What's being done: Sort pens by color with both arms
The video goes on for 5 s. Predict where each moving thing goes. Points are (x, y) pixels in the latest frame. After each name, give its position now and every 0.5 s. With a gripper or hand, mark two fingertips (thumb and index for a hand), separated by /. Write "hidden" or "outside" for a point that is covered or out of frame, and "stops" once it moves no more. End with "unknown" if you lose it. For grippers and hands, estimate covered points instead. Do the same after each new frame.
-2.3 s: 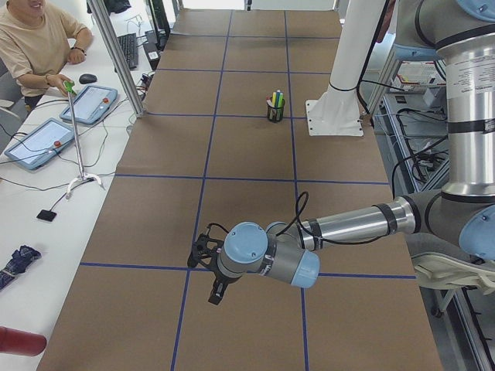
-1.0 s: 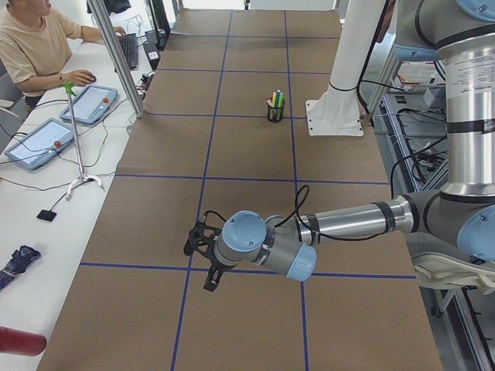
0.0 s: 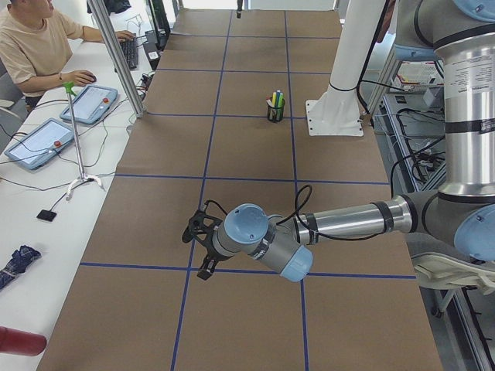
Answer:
hand on the right: (126, 39)/(135, 36) (125, 38)/(133, 36) (118, 44)/(125, 44) (111, 50)/(117, 52) (103, 56)/(109, 59) (95, 55)/(105, 54) (83, 60)/(88, 62) (76, 63)/(78, 67) stops
robot's right gripper: (239, 19)/(238, 14) (239, 39)/(242, 35) (254, 68)/(260, 62) (273, 84)/(278, 77) (276, 88)/(280, 80) (278, 93)/(280, 88) (279, 93)/(280, 91) (279, 94)/(280, 91) stops

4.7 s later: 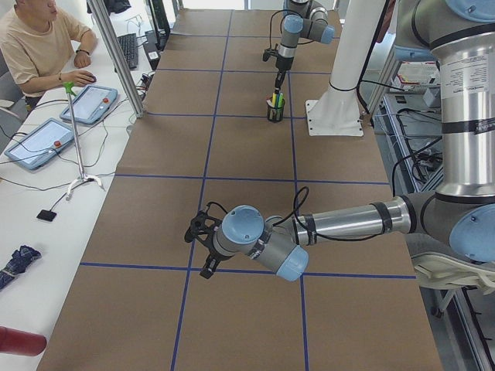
blue marker pen: (276, 104) (276, 104) (276, 104) (276, 103) (276, 101) (275, 98) (267, 91) (258, 84) (245, 80) (222, 83) (199, 85)
robot's right gripper: (276, 95)/(277, 92) (275, 94)/(276, 92) (276, 94)/(277, 92) (276, 94)/(277, 92) (276, 94)/(277, 92) (275, 88)/(276, 87) (274, 76)/(274, 75) (267, 67)/(267, 67) (243, 72)/(244, 71) (220, 78)/(221, 77) (199, 79)/(200, 78)

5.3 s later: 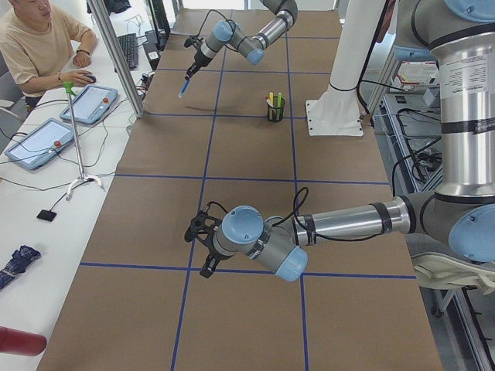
blue marker pen: (184, 87) (187, 97) (190, 105) (189, 108) stops
hand on the left: (91, 73)/(94, 80) (91, 73)/(94, 80) (91, 73)/(94, 80) (86, 69)/(90, 76) (77, 61)/(81, 66) (49, 31)/(49, 30) (35, 18)/(36, 14) (33, 20)/(38, 15) (32, 22)/(40, 15) (32, 22)/(40, 17) (34, 23)/(42, 18)
robot's left gripper: (205, 268)/(220, 243) (205, 268)/(220, 243) (205, 268)/(220, 244) (205, 268)/(219, 243) (193, 255)/(206, 229) (178, 229)/(189, 204) (170, 194)/(178, 170) (180, 154)/(186, 134) (204, 130)/(205, 113) (228, 116)/(225, 100) (249, 106)/(243, 93)
robot's right gripper: (187, 80)/(188, 79) (186, 86)/(187, 85) (193, 94)/(196, 89) (195, 90)/(201, 82) (195, 75)/(200, 69) (195, 61)/(198, 53) (200, 44)/(200, 37) (212, 30)/(210, 23) (219, 25)/(217, 18) (220, 30)/(220, 22) (221, 31)/(220, 24)

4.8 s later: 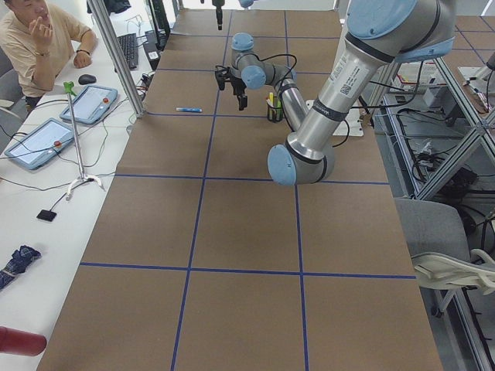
red and white marker pen: (274, 109) (274, 109) (274, 109) (274, 109) (274, 109) (274, 109) (274, 107) (274, 104) (272, 101) (253, 96) (233, 92)
hand on the left: (32, 22)/(40, 18) (36, 25)/(45, 19) (40, 27)/(49, 21) (39, 28)/(48, 22) (34, 27)/(43, 22) (30, 26)/(37, 22) (33, 29)/(41, 24) (38, 33)/(46, 26) (42, 36)/(50, 28) (30, 36)/(38, 31) (23, 38)/(29, 36)
robot's left gripper: (241, 110)/(236, 96) (258, 104)/(252, 92) (262, 103)/(256, 92) (264, 102)/(260, 95) (266, 102)/(263, 97) (269, 103)/(266, 98) (269, 101)/(268, 99) (270, 98)/(268, 96) (269, 94)/(268, 91) (251, 89)/(250, 86) (234, 85)/(233, 82)

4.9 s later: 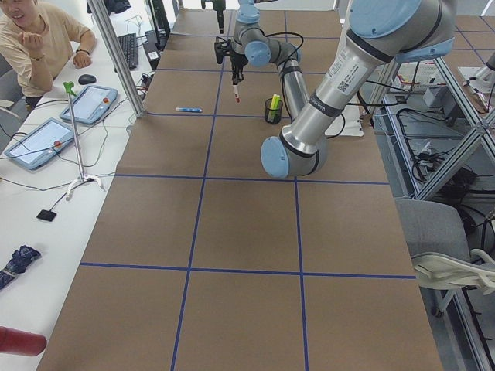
red and white marker pen: (236, 92) (217, 95) (199, 98) (183, 101) (178, 103) (173, 106) (171, 109) (179, 114) stops
hand on the left: (21, 36)/(27, 33) (32, 49)/(38, 49) (44, 62)/(49, 65) (49, 71)/(53, 77) (37, 72)/(41, 78) (25, 73)/(28, 78) (17, 77)/(20, 82) (23, 88)/(25, 94) outside outside outside
hand on the right: (74, 62)/(78, 66) (70, 59)/(75, 63) (65, 56)/(71, 60) (61, 56)/(67, 60) (56, 65)/(62, 69) (51, 74)/(56, 78) (49, 79)/(53, 82) (54, 74)/(58, 76) (50, 75)/(55, 78) stops
robot's left gripper: (235, 85)/(234, 82) (222, 84)/(222, 81) (200, 90)/(200, 86) (183, 99)/(183, 96) (172, 100)/(173, 98) (168, 102)/(168, 99) (174, 104)/(174, 101) (179, 107)/(179, 104) (179, 108)/(181, 97) (179, 111)/(183, 96) (196, 124)/(200, 110)

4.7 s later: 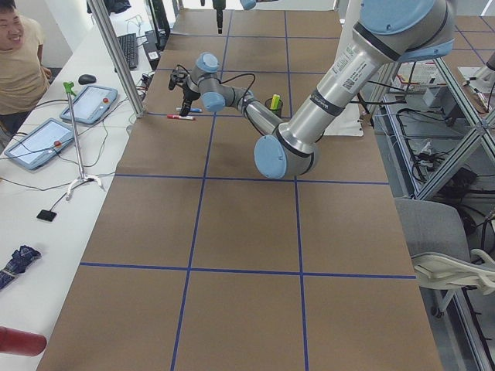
hand on the left: outside outside outside outside outside (29, 80)/(32, 85) (20, 114)/(23, 119) (22, 112)/(26, 117) stops
hand on the right: (48, 77)/(51, 80) (49, 75)/(54, 79) (51, 74)/(57, 77) (53, 73)/(60, 75) (46, 76)/(51, 81) (42, 79)/(46, 84) outside outside (50, 80)/(52, 84) stops
robot's left gripper: (181, 115)/(185, 100) (202, 127)/(207, 113) (217, 148)/(224, 135) (220, 186)/(230, 169) (238, 217)/(246, 197) (253, 229)/(259, 206) stops
robot's right gripper: (221, 34)/(221, 27) (222, 38)/(223, 31) (226, 41)/(229, 36) (238, 49)/(243, 45) (252, 63)/(260, 60) (267, 77)/(276, 74) (276, 90)/(282, 87) (277, 98)/(281, 96) stops

